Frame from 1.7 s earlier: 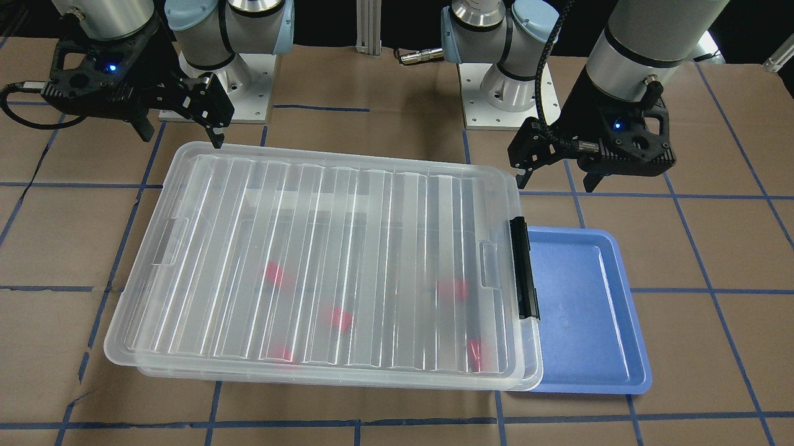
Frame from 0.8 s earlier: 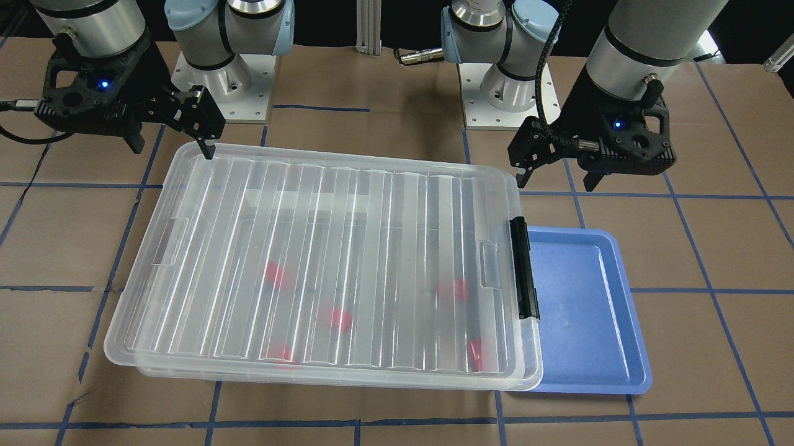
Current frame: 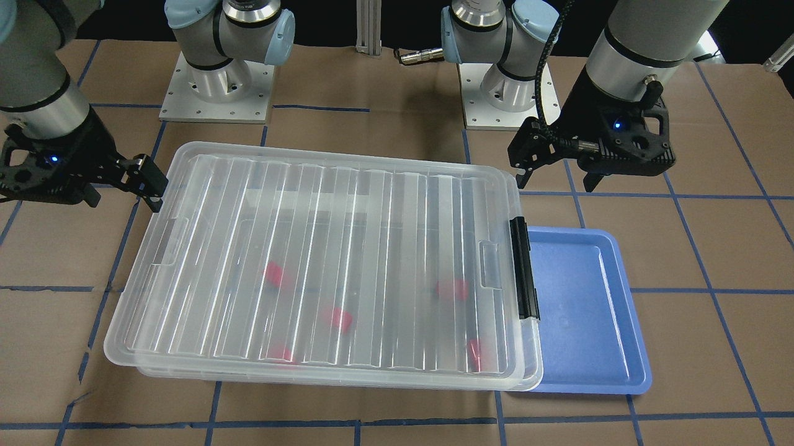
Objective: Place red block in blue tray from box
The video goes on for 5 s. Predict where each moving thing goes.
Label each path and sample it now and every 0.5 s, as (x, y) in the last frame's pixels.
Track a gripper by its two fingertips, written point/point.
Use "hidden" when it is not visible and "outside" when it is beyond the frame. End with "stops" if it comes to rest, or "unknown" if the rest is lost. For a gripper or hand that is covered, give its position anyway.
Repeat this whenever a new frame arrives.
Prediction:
clear plastic box lid: (331, 259) (329, 259) (317, 258) (300, 258) (268, 257) (253, 256) (239, 255) (225, 254) stops
robot's left gripper: (584, 187)/(522, 183) (583, 187)/(522, 184) (583, 187)/(521, 184) (583, 187)/(521, 184) (583, 187)/(521, 184) (582, 189)/(521, 185) (577, 194)/(516, 192) (577, 193)/(516, 188) (574, 206)/(513, 188) (550, 225)/(501, 192) (520, 247)/(487, 206)
robot's right gripper: (161, 211)/(105, 206) (174, 218)/(122, 214) (160, 222)/(107, 218) (139, 221)/(87, 218) (110, 218)/(57, 215) (84, 213)/(31, 210) (63, 211)/(8, 208) (44, 204)/outside (80, 187)/(15, 182) (176, 162)/(109, 155) (221, 151)/(156, 144)

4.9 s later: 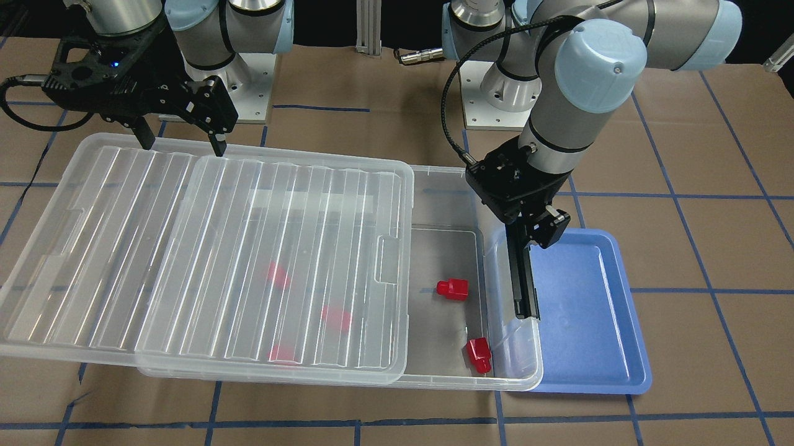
red block: (453, 289) (453, 289) (453, 289) (453, 289) (453, 289) (453, 289) (453, 289) (456, 280) (462, 265) (479, 247) (528, 234)
robot's left gripper: (526, 241)/(489, 201) (496, 265)/(472, 226) (479, 279)/(460, 241) (471, 288)/(459, 249) (468, 303)/(458, 262) (464, 307)/(455, 266) (459, 303)/(454, 274) (458, 293)/(455, 277) (471, 273)/(467, 256) (486, 246)/(481, 229) (524, 235)/(517, 218)

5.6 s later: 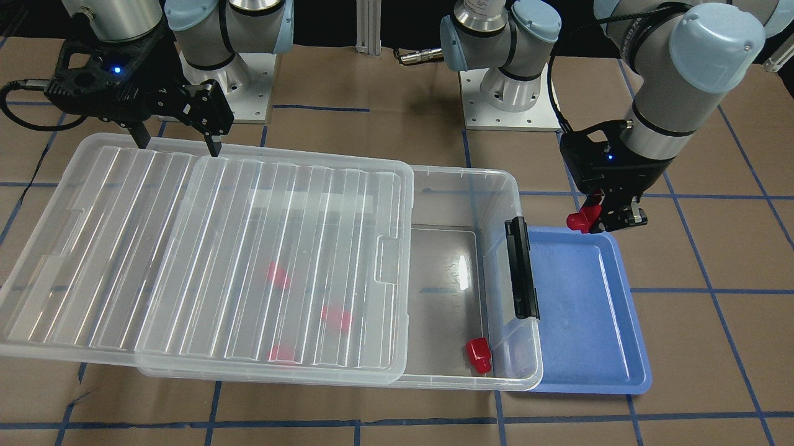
red block: (584, 219) (581, 248) (577, 268) (572, 283) (569, 295) stops
robot's left gripper: (591, 230)/(583, 213) (591, 252)/(585, 235) (582, 286)/(578, 271) (580, 301)/(576, 286) (575, 305)/(571, 289) (578, 317)/(570, 280) (595, 309)/(580, 263) (583, 258)/(561, 208) (583, 266)/(533, 225) (590, 236)/(527, 215) (587, 205)/(523, 194)
robot's right gripper: (215, 151)/(149, 144) (215, 152)/(149, 144) (203, 156)/(138, 148) (192, 159)/(127, 151) (191, 159)/(126, 151) (190, 160)/(125, 151) (180, 162)/(113, 155) (90, 167)/(23, 157) (14, 167)/outside outside (5, 203)/outside

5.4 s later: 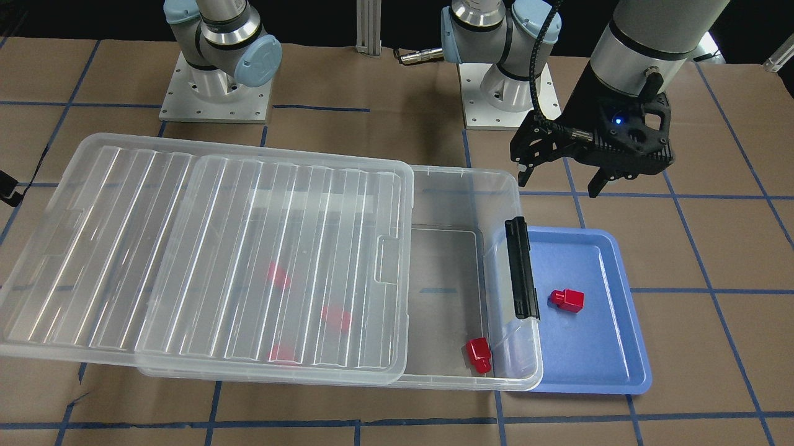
clear plastic box lid: (223, 254) (228, 254) (233, 255) (244, 256) (270, 258) (293, 258) (317, 259) (331, 260) stops
robot's right gripper: (18, 201)/outside (37, 202)/outside (54, 205)/(6, 199) (73, 210)/(25, 206) (100, 214)/(53, 212) (127, 214)/(80, 213) (145, 213)/(98, 214) (163, 215)/(116, 216) (148, 213)/(97, 214) (159, 189)/(100, 187) (204, 148)/(141, 142)

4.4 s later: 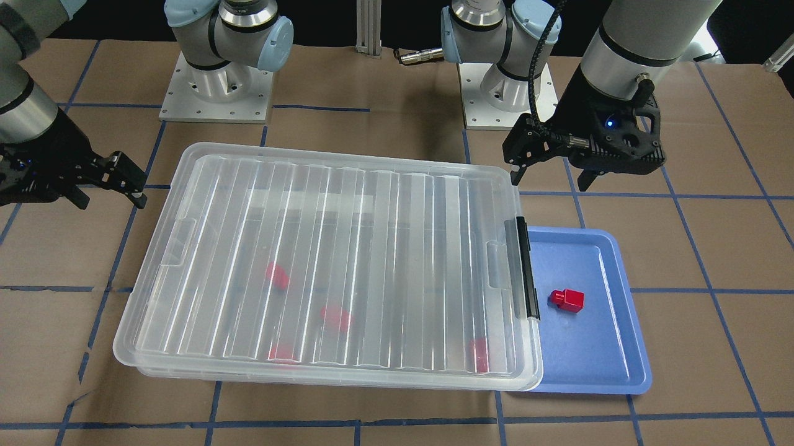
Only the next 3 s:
robot's right gripper: (152, 195)/(95, 194) (193, 156)/(130, 150) (218, 130)/(153, 123) (219, 128)/(153, 121) (219, 131)/(153, 124) stops

